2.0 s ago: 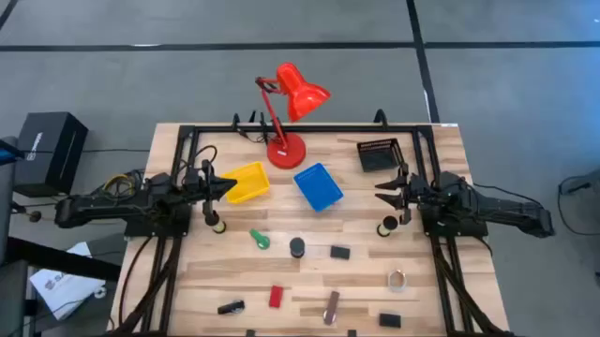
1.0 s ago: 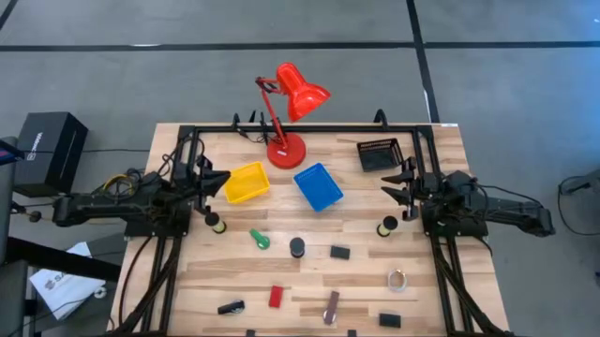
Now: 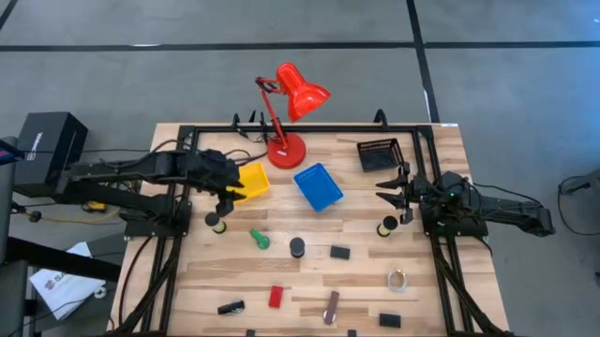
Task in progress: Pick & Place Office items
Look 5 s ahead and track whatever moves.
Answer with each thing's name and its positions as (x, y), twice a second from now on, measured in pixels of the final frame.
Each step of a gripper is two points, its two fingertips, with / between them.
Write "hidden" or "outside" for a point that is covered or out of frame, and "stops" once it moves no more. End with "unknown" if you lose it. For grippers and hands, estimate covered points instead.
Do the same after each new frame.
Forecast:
yellowish bottle with black cap: (216, 222) (216, 222) hidden hidden hidden hidden (221, 213) (224, 201) (227, 189) (229, 183) (229, 183)
robot's left gripper: (242, 189)/(244, 198) (223, 208)/(228, 220) (214, 215)/(219, 227) (210, 216)/(216, 228) (205, 216)/(211, 227) (209, 216)/(214, 226) (221, 204)/(226, 213) (231, 179)/(237, 189) (228, 178)/(237, 186) (222, 177)/(234, 185) (219, 170)/(232, 179)

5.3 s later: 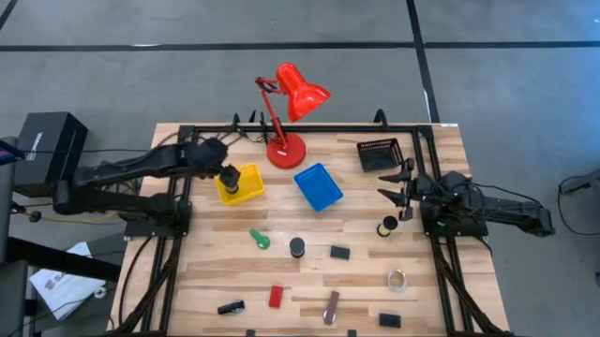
green correction tape dispenser: (260, 239) (260, 239) (260, 239) hidden hidden hidden (289, 182) (301, 169) (305, 172) (309, 176) (314, 182)
robot's left gripper: (225, 160)/(237, 169) (255, 161)/(261, 176) (271, 229)/(267, 247) (259, 230)/(255, 247) (261, 226)/(258, 237) (263, 221)/(263, 222) (290, 171)/(290, 172) (304, 161)/(305, 162) (312, 171)/(313, 172) stops
robot's right gripper: (377, 189)/(378, 178) (372, 194)/(373, 182) (371, 201)/(371, 191) (372, 212)/(370, 202) stops

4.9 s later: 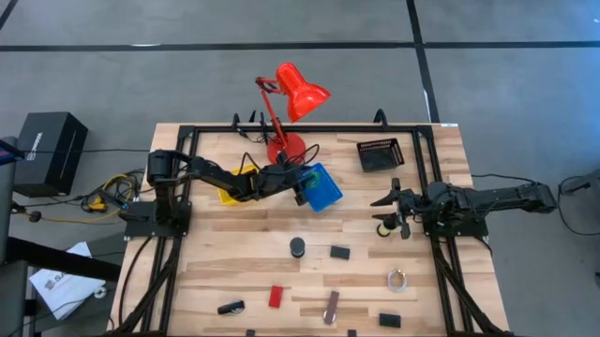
robot's left gripper: (310, 168)/(314, 176) (310, 167)/(315, 176) (314, 176)/(315, 178) (298, 159)/(298, 160) (287, 155)/(287, 155) stops
robot's right gripper: (372, 216)/(370, 206) (372, 216)/(370, 206) (372, 215)/(370, 206) (378, 200)/(377, 188) (358, 213)/(356, 198) (331, 245)/(330, 233) (340, 260)/(340, 244) (344, 263)/(345, 247) (343, 261)/(344, 250) (350, 252)/(352, 242) (372, 196)/(376, 188)

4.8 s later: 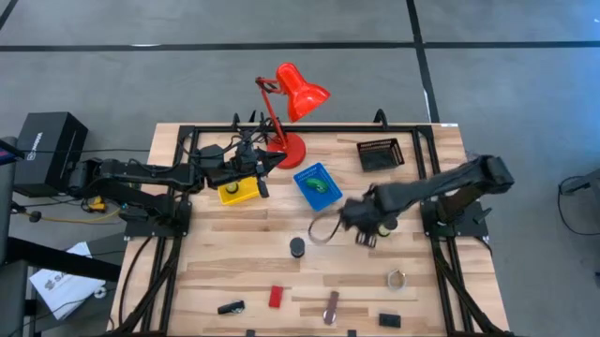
robot's left gripper: (287, 155)/(287, 155) (287, 155)/(288, 156) (287, 155)/(288, 156) (287, 155)/(288, 156) (287, 155)/(288, 156) (287, 155)/(288, 155) (287, 155)/(288, 156) (290, 167)/(290, 170) (291, 177)/(291, 188) (290, 199)/(288, 211) (289, 207)/(286, 219)
robot's right gripper: (366, 220)/(368, 212) (377, 173)/(383, 167) (369, 160)/(377, 157) (364, 164)/(371, 162) (361, 167)/(372, 164) (365, 158)/(376, 155) (375, 157)/(385, 152) (384, 188)/(394, 182) (380, 214)/(387, 206) (364, 228)/(366, 214) (358, 227)/(357, 213)

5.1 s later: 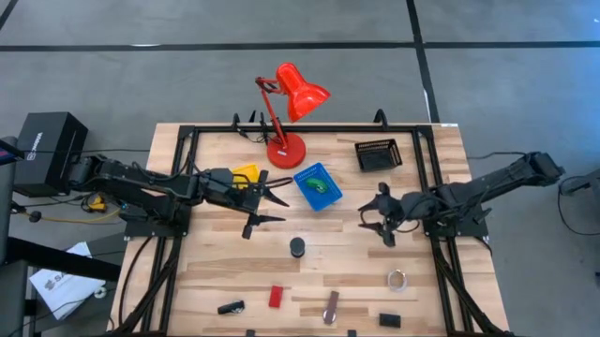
dark jar with black lid: (297, 248) (297, 248) (297, 248) (297, 248) (297, 248) (297, 248) (297, 249) (297, 248) (297, 248) (296, 242) (273, 205)
robot's left gripper: (289, 207)/(286, 219) (289, 207)/(286, 219) (289, 207)/(286, 219) (289, 207)/(286, 219) (298, 224)/(293, 237) (305, 237)/(298, 253) (305, 241)/(300, 258) (305, 239)/(300, 256) (303, 240)/(299, 256) (304, 236)/(300, 250) (277, 196)/(279, 210)
robot's right gripper: (359, 224)/(358, 210) (357, 211)/(359, 198) (357, 210)/(359, 197) (357, 210)/(359, 197) (357, 210)/(359, 197) (357, 209)/(359, 196) (357, 203)/(359, 191) stops

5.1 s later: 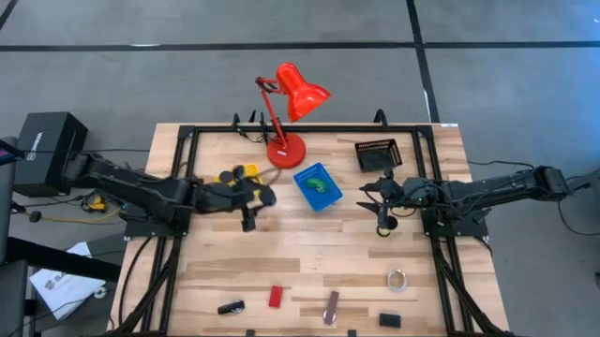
dark jar with black lid: (267, 197) (256, 192) (245, 187) (241, 185) stops
robot's left gripper: (269, 187)/(272, 200) (246, 175)/(253, 186) (240, 176)/(249, 185) (236, 179)/(245, 187) (236, 178)/(247, 187) (239, 171)/(248, 182) (246, 176)/(253, 185) (263, 193)/(265, 202) (294, 205)/(293, 217) (305, 230)/(305, 243) (291, 258)/(290, 271)

